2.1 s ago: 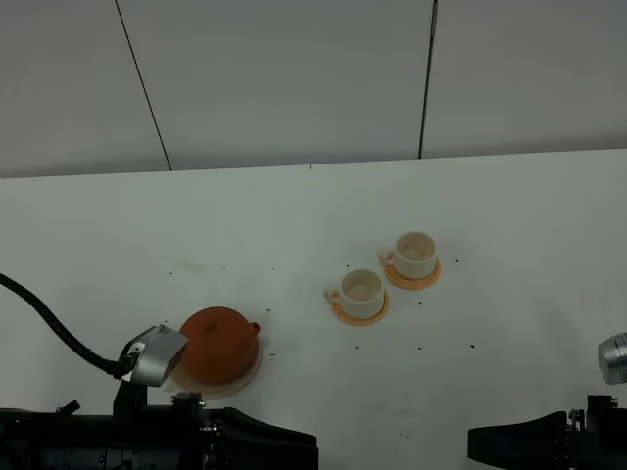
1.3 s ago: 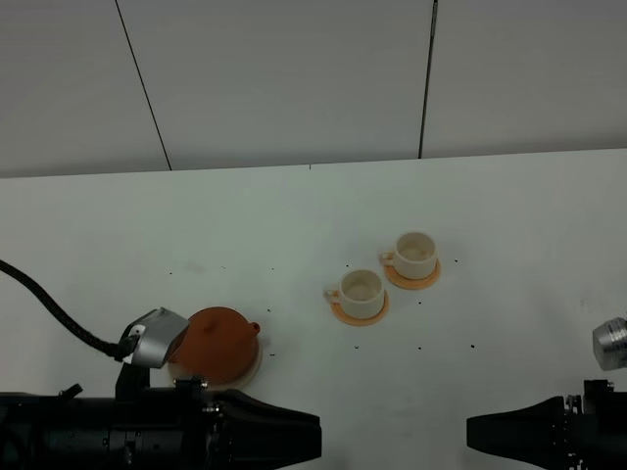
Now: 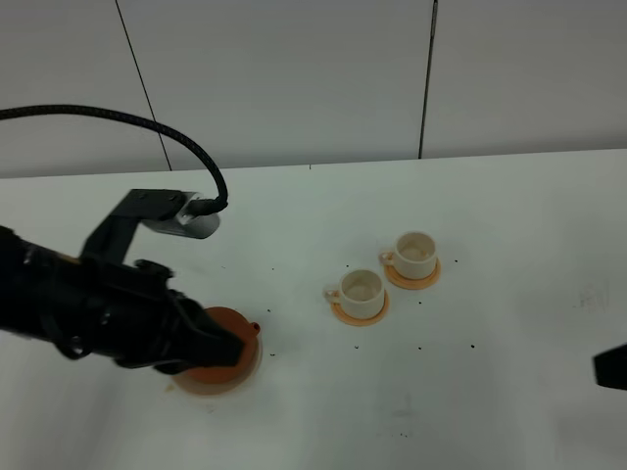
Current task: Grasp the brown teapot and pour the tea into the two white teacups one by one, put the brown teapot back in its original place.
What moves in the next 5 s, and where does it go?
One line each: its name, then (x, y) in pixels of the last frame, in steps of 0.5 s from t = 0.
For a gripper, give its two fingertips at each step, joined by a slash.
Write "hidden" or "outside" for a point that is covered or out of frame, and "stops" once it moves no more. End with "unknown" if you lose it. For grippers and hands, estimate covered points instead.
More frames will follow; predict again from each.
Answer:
left gripper: (237, 358)/(241, 347) (117, 372)/(122, 358) (96, 440)/(101, 424) (101, 428)/(98, 406) (107, 417)/(96, 388) (110, 403)/(94, 365) (114, 380)/(97, 329) (145, 366)/(124, 328) (127, 381)/(134, 339) (110, 388)/(139, 342) (91, 381)/(137, 327)

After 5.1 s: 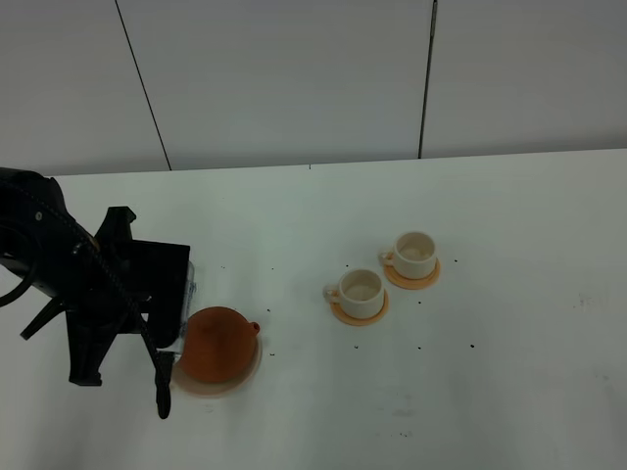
brown teapot: (214, 345) (214, 345) (214, 345) (214, 345) (214, 345) (214, 345) (214, 345) (215, 345) (217, 344) (222, 344) (226, 344)
left gripper: (88, 380)/(137, 325) (103, 372)/(144, 327) (117, 364)/(150, 330) (132, 356)/(156, 332) (142, 357)/(166, 334) (141, 361)/(165, 338) (151, 368)/(173, 345) (153, 365)/(171, 346) (155, 363)/(172, 346) (159, 362)/(177, 344) (163, 360)/(182, 343)

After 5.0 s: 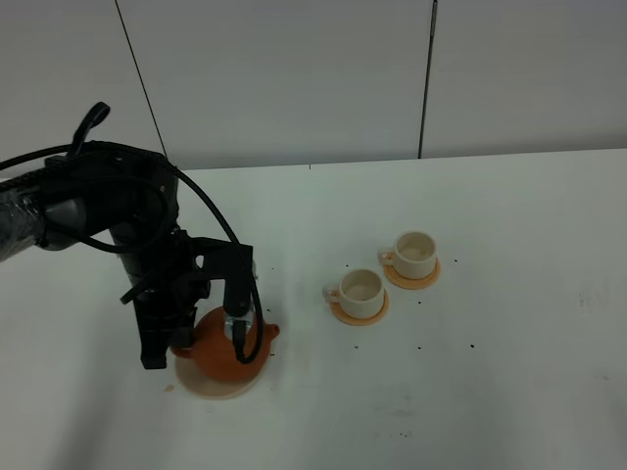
brown teapot: (226, 344) (210, 331) (225, 303) (252, 271) (285, 243) (320, 222) (348, 218) (354, 213) (357, 209) stops
left gripper: (163, 360)/(182, 343) (143, 347)/(163, 330) (158, 327)/(179, 305) (188, 303)/(208, 276) (225, 273)/(243, 246) (265, 248)/(282, 223) (294, 243)/(310, 218) (300, 237)/(316, 213) (300, 232)/(319, 205) (300, 227)/(320, 200) (302, 222)/(322, 195)

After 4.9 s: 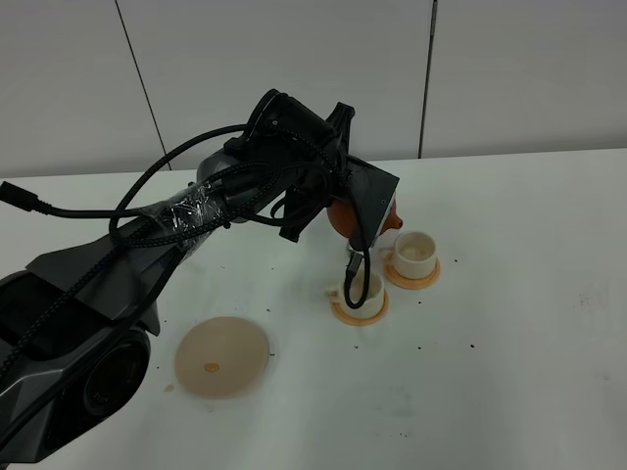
brown teapot: (359, 206) (364, 205) (367, 206) (370, 203) (371, 201) (372, 201) (375, 199) (379, 197) (383, 198) stops
left gripper: (300, 224)/(321, 196) (313, 211)/(328, 190) (323, 199)/(334, 186) (329, 192)/(337, 181) (334, 186)/(340, 177) (336, 184)/(342, 176) (339, 180)/(346, 173) (346, 176)/(353, 168) (351, 174)/(358, 166) stops

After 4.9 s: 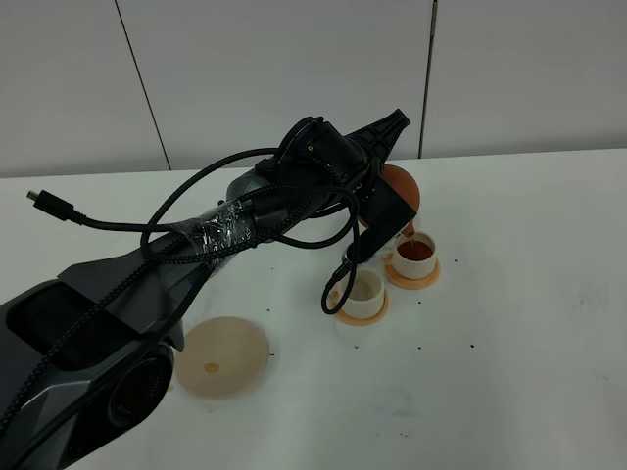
brown teapot: (386, 197) (380, 202) (379, 205) (367, 198) (332, 204) (298, 221) (294, 234) (303, 243) (308, 251) stops
left gripper: (355, 171)/(362, 164) (344, 182)/(351, 174) (339, 192)/(346, 183) (318, 206)/(331, 186) (276, 223)/(294, 196) (236, 243)/(260, 213) (230, 257)/(256, 223) (241, 260)/(266, 228) (252, 258)/(273, 232) (262, 245)/(276, 231) (265, 235)/(274, 225)

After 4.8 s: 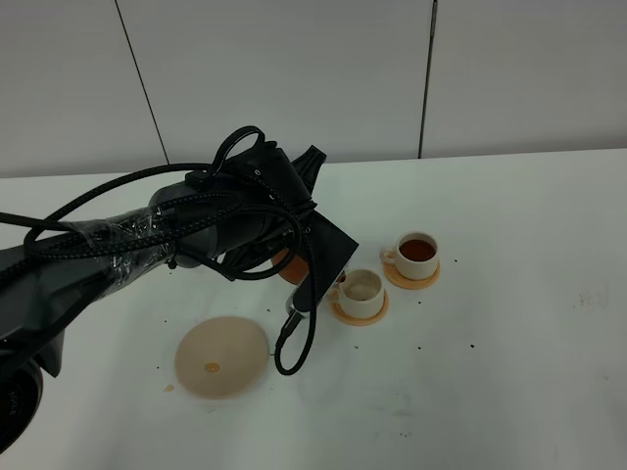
brown teapot: (306, 251) (307, 247) (314, 238) (318, 232) (320, 230) (320, 230) (323, 230) (322, 228) stops
left gripper: (264, 237)/(273, 226) (268, 230)/(276, 222) (277, 219)/(284, 211) (283, 211)/(290, 203) (286, 207)/(293, 199) (288, 205)/(295, 197) (292, 204)/(299, 196) (294, 201)/(301, 193) (296, 199)/(303, 192) (299, 197)/(306, 190) (301, 196)/(308, 189)

